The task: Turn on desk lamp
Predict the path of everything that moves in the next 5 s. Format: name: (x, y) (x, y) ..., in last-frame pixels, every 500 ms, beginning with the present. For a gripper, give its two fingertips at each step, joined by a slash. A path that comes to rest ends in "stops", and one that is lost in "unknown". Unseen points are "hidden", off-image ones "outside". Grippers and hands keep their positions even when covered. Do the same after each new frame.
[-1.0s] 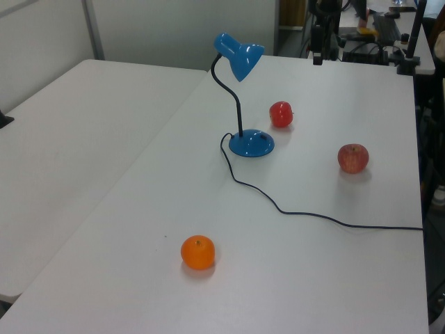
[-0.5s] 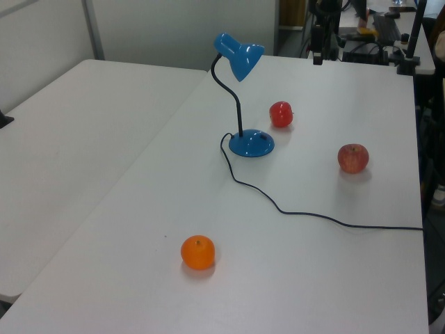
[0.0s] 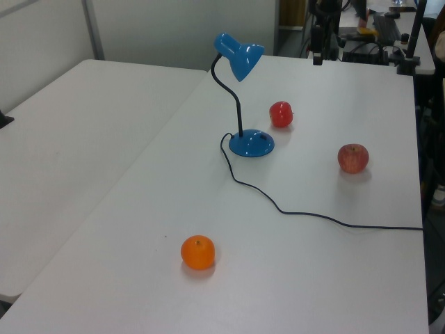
black robot gripper: (317, 65)/(318, 63) (320, 63)/(320, 61) (319, 67)/(319, 65) (307, 99)/(307, 96) (293, 121)/(293, 119) (278, 132)/(278, 130) (265, 136)/(265, 134) (261, 136)/(261, 134) (259, 136)/(259, 134) (268, 138)/(268, 136) (293, 119)/(293, 117)

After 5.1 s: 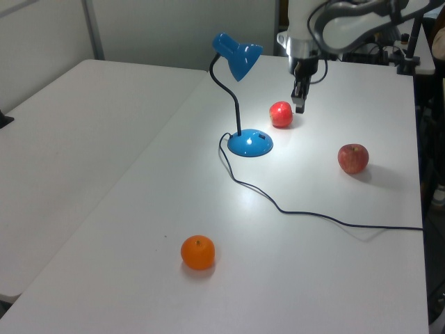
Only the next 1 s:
black robot gripper: (300, 113)/(300, 111) (310, 76)/(310, 74) (312, 65)/(312, 63)

